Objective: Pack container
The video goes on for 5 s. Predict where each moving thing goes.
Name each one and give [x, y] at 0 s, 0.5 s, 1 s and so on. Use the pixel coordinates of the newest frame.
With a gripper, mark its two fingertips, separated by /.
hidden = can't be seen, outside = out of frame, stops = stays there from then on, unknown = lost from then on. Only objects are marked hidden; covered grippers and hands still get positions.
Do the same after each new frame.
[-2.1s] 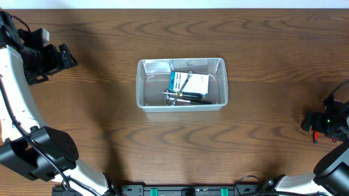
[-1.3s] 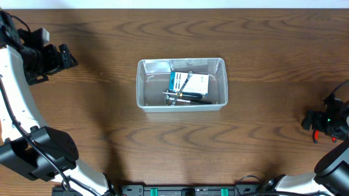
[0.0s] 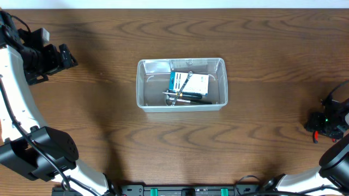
red-handled pliers: [324, 127] [324, 127] [323, 126] [322, 126] [313, 95] [302, 57] [224, 46] [203, 56] [196, 70] [192, 83] [191, 93]
robot's right gripper: [306, 127]/[321, 132] [309, 127]/[317, 130] [311, 128]/[315, 130] [312, 128]/[313, 129] [312, 121]/[313, 121] [297, 61]/[298, 61] [223, 55]/[223, 55] [202, 66]/[202, 65] [194, 82]/[194, 82] [194, 89]/[194, 88] [193, 92]/[195, 88]

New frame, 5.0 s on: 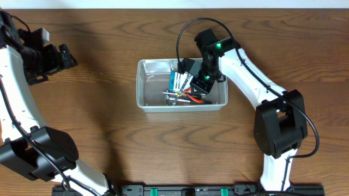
robot's right gripper: [193, 92]/[195, 88] [184, 85]/[195, 70] [197, 46]/[219, 25] [262, 41]/[302, 27] [310, 77]/outside [278, 90]/[318, 94] [259, 92]/[292, 94] [258, 93]/[291, 95] [285, 98]/[322, 105] [281, 100]/[316, 104] [268, 106]/[300, 110]

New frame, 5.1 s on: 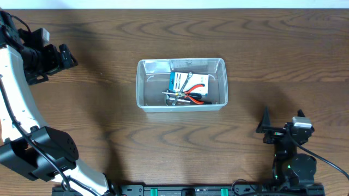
robot's left gripper: [53, 68]/[79, 58] [53, 68]/[79, 58] [53, 68]/[79, 58] [53, 68]/[79, 58] [53, 68]/[79, 58] [53, 68]/[79, 58] [53, 68]/[79, 58] [52, 67]/[78, 57] [95, 27]/[128, 34] [113, 78]/[144, 91] [102, 102]/[134, 113]

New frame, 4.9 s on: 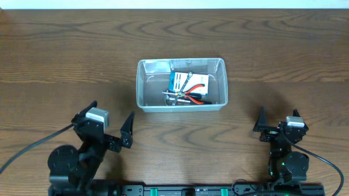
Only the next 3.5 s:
robot's left gripper: [105, 100]/[137, 112] [85, 102]/[121, 108] [83, 104]/[119, 109] [86, 102]/[120, 105] [84, 106]/[115, 104] [88, 109]/[117, 107] stops

